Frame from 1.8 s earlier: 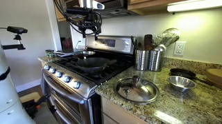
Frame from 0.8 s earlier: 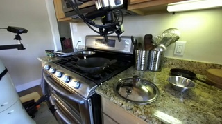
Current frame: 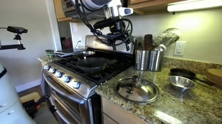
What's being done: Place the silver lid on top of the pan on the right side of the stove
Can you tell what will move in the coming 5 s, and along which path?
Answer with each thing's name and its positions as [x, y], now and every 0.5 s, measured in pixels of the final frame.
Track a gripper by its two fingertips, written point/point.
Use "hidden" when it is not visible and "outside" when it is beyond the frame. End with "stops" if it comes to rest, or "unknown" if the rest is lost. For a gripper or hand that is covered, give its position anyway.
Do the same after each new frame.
silver-rimmed glass lid: [136, 90] [136, 90] [136, 90] [136, 90] [136, 90] [136, 90] [136, 90] [136, 90] [136, 90] [136, 90] [136, 84]
gripper: [128, 50]/[116, 50] [131, 57]/[119, 56] [138, 68]/[125, 65] [142, 76]/[130, 72] [143, 82]/[131, 77] [141, 81]/[135, 79] [141, 80]/[136, 78] [145, 80]/[135, 76] [142, 81]/[131, 77] [139, 82]/[131, 79] [138, 82]/[132, 80]

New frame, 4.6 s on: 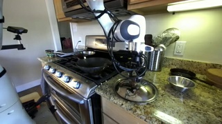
silver-rimmed glass lid: [136, 90] [136, 83] [137, 73] [135, 56] [119, 48] [104, 48] [97, 51] [92, 58] [92, 60] [93, 61] [93, 62]
gripper: [139, 82]/[131, 79] [138, 81]/[132, 79] [139, 66]/[133, 65] [138, 48]/[132, 48] [122, 40]/[117, 41] [106, 42]/[101, 42] [100, 46]/[95, 46] [96, 52]/[91, 52] [96, 56]/[90, 56] stops

